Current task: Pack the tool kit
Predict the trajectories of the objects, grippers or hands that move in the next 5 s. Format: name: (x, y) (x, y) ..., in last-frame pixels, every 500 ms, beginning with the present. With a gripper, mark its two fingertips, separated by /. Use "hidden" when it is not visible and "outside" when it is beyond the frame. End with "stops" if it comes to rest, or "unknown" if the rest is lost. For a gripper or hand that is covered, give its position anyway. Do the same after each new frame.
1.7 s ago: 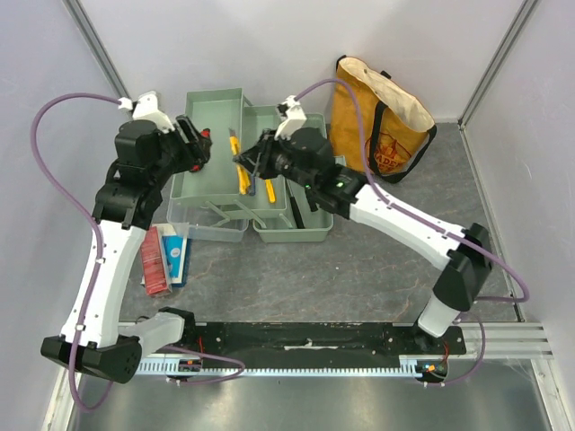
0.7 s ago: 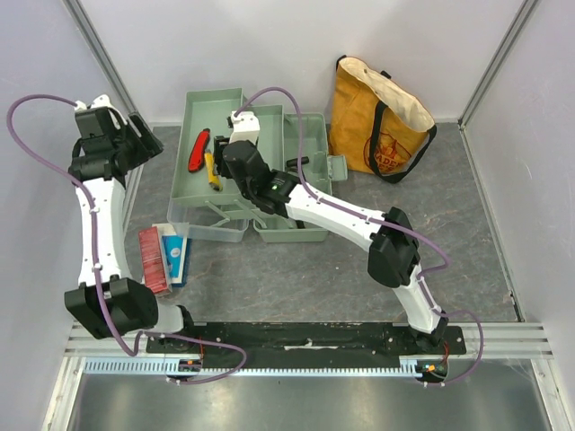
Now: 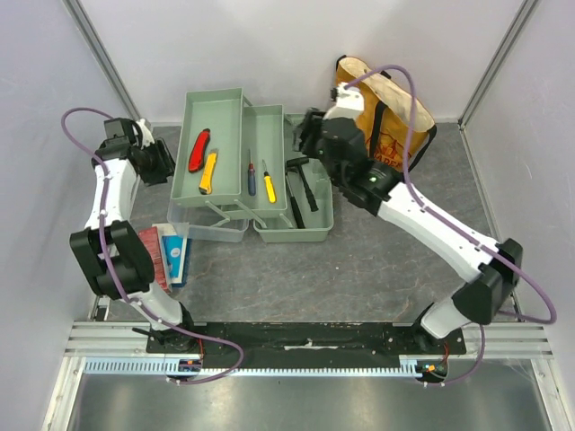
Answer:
green toolbox with clear lid: (253, 168) (253, 168) (253, 168) (253, 166) (253, 163) (257, 163) (262, 165) (266, 168) (271, 172) stops
yellow utility knife: (208, 171) (208, 171) (208, 171) (221, 168) (238, 167) (247, 169) (250, 171) (252, 174) (257, 182) (260, 187) (260, 187)
red utility knife: (199, 150) (199, 150) (199, 150) (211, 146) (228, 144) (238, 146) (243, 147) hidden (258, 162) stops
robot's left gripper: (167, 179)/(180, 173) (173, 183)/(180, 181) (180, 185)/(180, 185) (176, 174)/(176, 174) (181, 156)/(181, 156) (206, 140)/(206, 140) (227, 134)/(227, 134) (249, 137)/(249, 137) (283, 145)/(302, 151) (279, 140)/(306, 148) (216, 165)/(238, 161)
robot's right gripper: (294, 128)/(313, 131) (333, 176)/(349, 179) (351, 193)/(365, 198) (352, 217)/(365, 222) (340, 218)/(351, 223) (328, 218)/(339, 223) (318, 226)/(328, 231) (307, 221)/(317, 226) (303, 220)/(312, 225) (323, 217)/(335, 226) (333, 211)/(340, 217)

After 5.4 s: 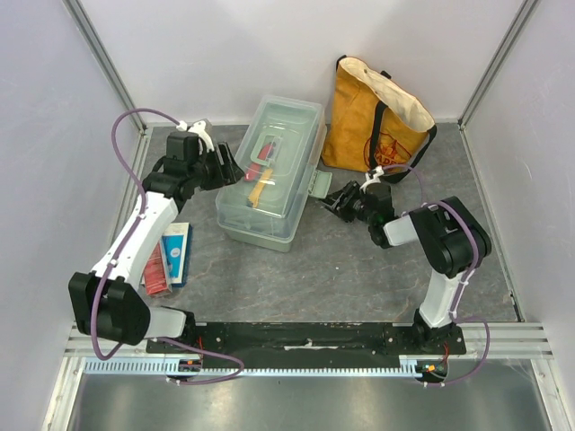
robot's right gripper: (320, 199)/(326, 205) (316, 191)/(322, 202) (320, 195)/(323, 208) (324, 191)/(326, 203) (317, 177)/(318, 190) (312, 173)/(313, 188) (312, 170)/(313, 182) (311, 167)/(317, 177) (307, 153)/(315, 160) (298, 151)/(306, 157) (322, 137)/(338, 145)

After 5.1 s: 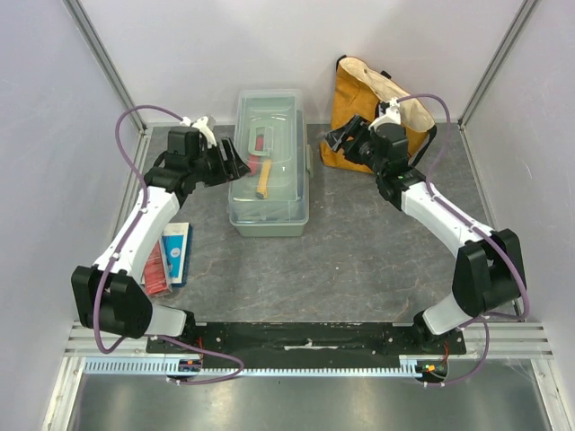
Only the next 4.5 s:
robot's left gripper: (228, 174)/(247, 169) (212, 153)/(229, 144) (221, 168)/(233, 161) (227, 166)/(235, 160) (230, 165)/(237, 160) (235, 164)/(242, 160) (221, 169)/(233, 162) (181, 179)/(203, 168) (165, 219)/(193, 213) (165, 240)/(195, 236)
robot's right gripper: (325, 136)/(341, 143) (340, 156)/(341, 156) (324, 158)/(324, 158) (314, 164)/(314, 164) (312, 166)/(312, 166) (312, 168)/(312, 168) (327, 166)/(331, 166) (372, 157)/(399, 165) (422, 186)/(455, 196) (440, 216)/(474, 228)

